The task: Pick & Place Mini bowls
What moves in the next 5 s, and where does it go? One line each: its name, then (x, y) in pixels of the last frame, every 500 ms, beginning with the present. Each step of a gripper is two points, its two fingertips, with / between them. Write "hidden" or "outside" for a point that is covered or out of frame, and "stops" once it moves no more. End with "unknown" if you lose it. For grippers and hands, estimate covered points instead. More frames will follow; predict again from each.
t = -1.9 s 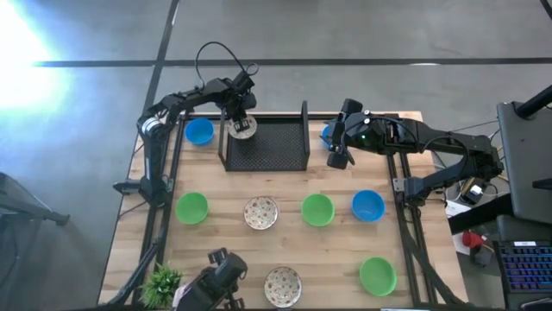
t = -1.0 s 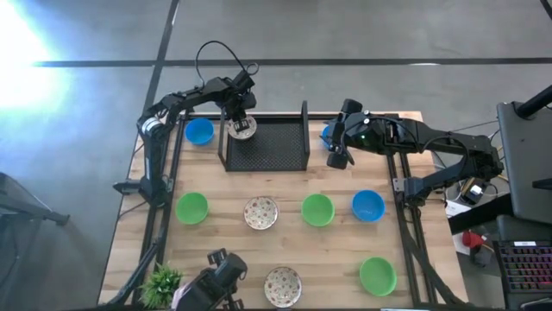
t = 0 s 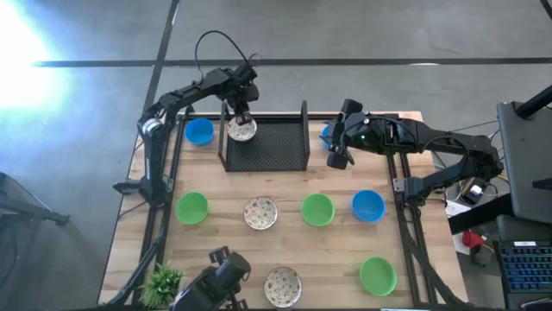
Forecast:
blue bowl: (336, 136) (336, 136) (336, 136) (336, 137) (336, 137) (336, 138) (339, 136) (341, 134) (341, 124) (333, 106) (306, 104)
robot's left gripper: (243, 107)/(244, 110) (253, 104)/(254, 108) (263, 114)/(264, 118) (262, 122)/(263, 126) (263, 123)/(264, 128) (263, 123)/(264, 128) (263, 123)/(264, 128) (263, 123)/(264, 128) (262, 124)/(263, 129) (262, 125)/(263, 129) (260, 119)/(261, 124)
robot's right gripper: (320, 136)/(324, 124) (333, 136)/(338, 126) (335, 155)/(337, 145) (333, 156)/(336, 147) (331, 156)/(335, 148) (330, 161)/(333, 153) (330, 159)/(332, 155) (333, 157)/(333, 157) (333, 140)/(333, 140) (325, 122)/(325, 122) (301, 121)/(301, 121)

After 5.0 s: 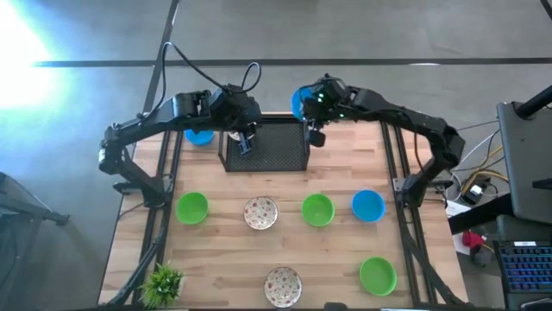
blue bowl: (306, 104) (285, 104) (281, 112) (281, 124) (282, 127) stops
robot's left gripper: (260, 119)/(261, 124) (260, 119)/(261, 124) (254, 115)/(256, 120) (252, 114)/(254, 118) (252, 114)/(254, 118) (252, 113)/(254, 118) (253, 113)/(254, 118) (253, 113)/(254, 118) (247, 119)/(248, 123) (232, 128)/(234, 132) (225, 153)/(227, 158)
robot's right gripper: (301, 121)/(301, 121) (278, 120)/(278, 120) (275, 130)/(275, 130) (276, 135)/(276, 135) (279, 140)/(279, 140) (279, 139)/(279, 139) (279, 141)/(280, 138) (281, 139)/(282, 134) (280, 128)/(280, 124) (282, 120)/(283, 117) (303, 128)/(303, 125)

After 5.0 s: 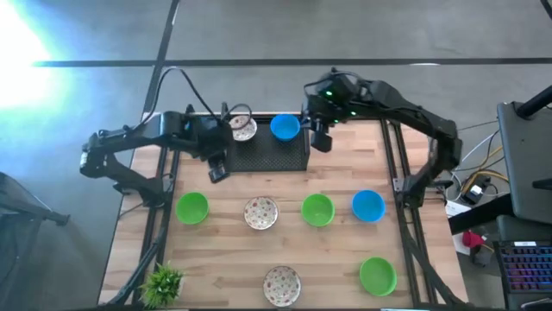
green bowl: (191, 208) (191, 208) (191, 208) (191, 208) (191, 208) (191, 208) (191, 207) (191, 207) (193, 208) (199, 213) (219, 211)
robot's left gripper: (225, 153)/(227, 158) (209, 174)/(210, 179) (200, 192)/(200, 196) (201, 193)/(202, 197) (202, 193)/(202, 197) (200, 193)/(200, 196) (203, 192)/(203, 196) (203, 190)/(203, 194) (201, 192)/(202, 196) (201, 198)/(201, 198) (220, 195)/(220, 195)
robot's right gripper: (303, 128)/(303, 125) (318, 128)/(318, 124) stops

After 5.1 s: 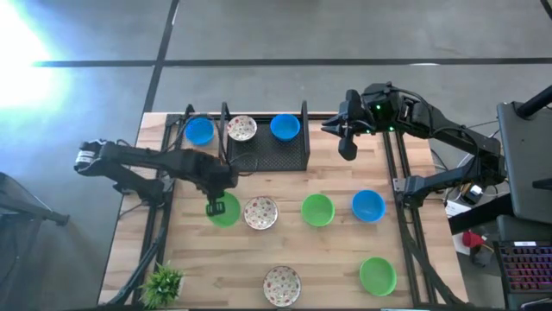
green bowl: (223, 210) (237, 191) (250, 173) (264, 155) stops
robot's left gripper: (224, 193)/(224, 193) (244, 164)/(244, 164) (255, 144)/(255, 144) (256, 142)/(256, 142) (257, 143)/(257, 143) (257, 142)/(257, 143) (257, 141)/(259, 144) (259, 134)/(262, 137) (240, 101)/(244, 104) (200, 94)/(205, 95) (202, 118)/(207, 118)

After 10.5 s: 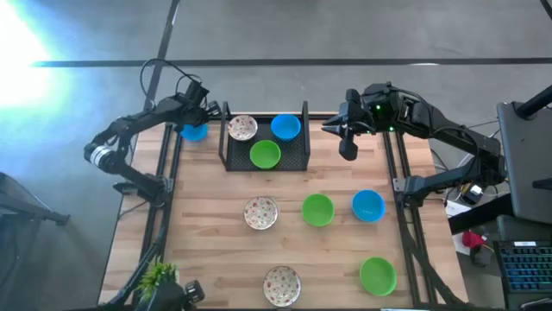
blue bowl: (193, 128) (195, 111) (215, 100) (230, 111) (241, 116) (248, 119) (252, 123) (254, 124) (255, 126) (259, 127) (268, 119)
robot's left gripper: (205, 119)/(205, 119) (205, 109)/(205, 109) (223, 112)/(223, 112) (237, 127)/(237, 127) (244, 133)/(244, 133) (251, 135)/(251, 135) (256, 139)/(256, 139) (255, 140)/(255, 140) (257, 142)/(257, 142) (256, 140)/(256, 142) (257, 145)/(258, 149)
robot's right gripper: (322, 129)/(322, 126) (322, 129)/(322, 126) (318, 126)/(318, 123) (295, 123)/(296, 115) (269, 122)/(272, 113) (266, 122)/(269, 114) (265, 122)/(269, 115) (268, 124)/(270, 120) (268, 121)/(268, 121) (269, 122)/(269, 122) (277, 110)/(277, 110)

